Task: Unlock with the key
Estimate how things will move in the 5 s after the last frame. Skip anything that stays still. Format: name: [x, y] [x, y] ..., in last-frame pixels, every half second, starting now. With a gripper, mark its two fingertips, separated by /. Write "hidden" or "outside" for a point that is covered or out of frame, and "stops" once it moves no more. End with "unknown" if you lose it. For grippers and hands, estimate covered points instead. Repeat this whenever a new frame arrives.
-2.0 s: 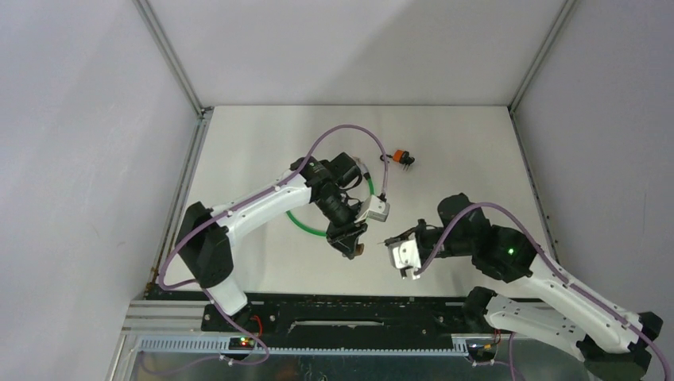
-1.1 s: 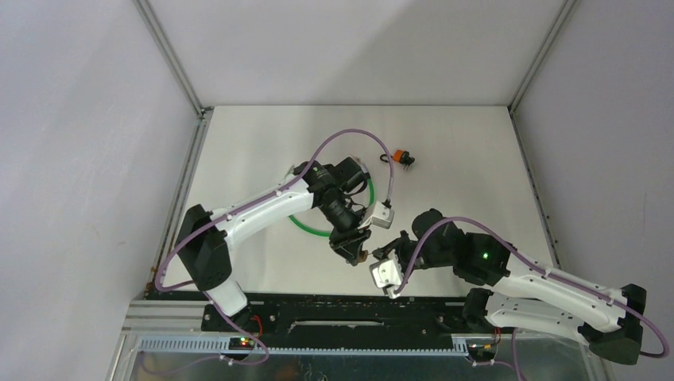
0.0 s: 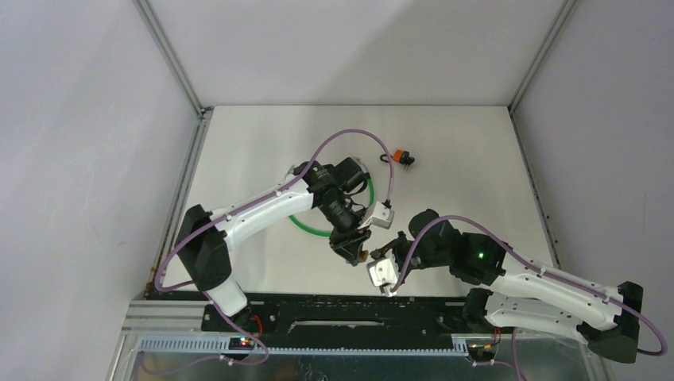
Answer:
robot's left gripper: [360, 255]/[357, 264] [358, 257]/[355, 265] [355, 256]/[352, 265] [357, 255]/[356, 263] [357, 254]/[356, 263] [360, 252]/[359, 260] [360, 252]/[359, 261] [359, 254]/[357, 262] [357, 255]/[356, 264] [359, 246]/[359, 255] [358, 232]/[360, 241]

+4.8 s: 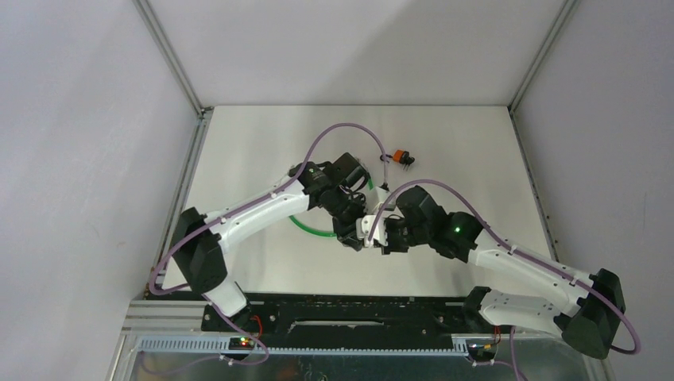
brass padlock: hidden hidden hidden hidden hidden hidden [378, 215] [380, 214] hidden hidden [400, 185]
robot's left gripper: [358, 238]/[360, 247] [357, 219]/[359, 228] [354, 208]/[356, 219] [365, 208]/[366, 220] [366, 207]/[368, 218] [366, 206]/[368, 218] [359, 194]/[363, 224] [368, 205]/[368, 228] [376, 220]/[375, 234] [378, 220]/[376, 241] [351, 207]/[352, 233]
robot's right gripper: [373, 243]/[373, 243] [378, 245]/[378, 233] [394, 217]/[403, 197] [380, 209]/[382, 200] [371, 216]/[369, 213] [369, 216]/[369, 216] [380, 218]/[380, 217] [386, 218]/[386, 217] [389, 211]/[389, 210] [392, 202]/[392, 202] [402, 186]/[403, 186]

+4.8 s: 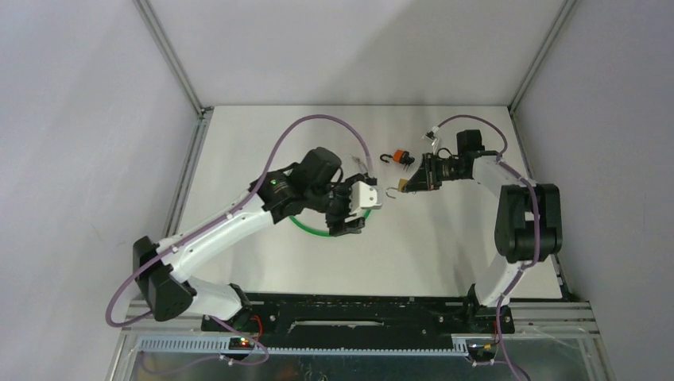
robot's left gripper: [361, 205]/[361, 231] [342, 208]/[344, 235] [340, 206]/[343, 234] [336, 204]/[340, 233] [327, 198]/[334, 231] [303, 182]/[320, 210] [232, 157]/[266, 164] [211, 165]/[243, 162] [215, 167]/[248, 168] stops
robot's right gripper: [402, 189]/[403, 189] [400, 185]/[401, 185] [399, 183]/[403, 186] [395, 180]/[407, 185] [393, 185]/[412, 185] [406, 176]/[430, 170] [435, 152]/[465, 142] [451, 170]/[485, 161] [443, 188]/[475, 175] stops

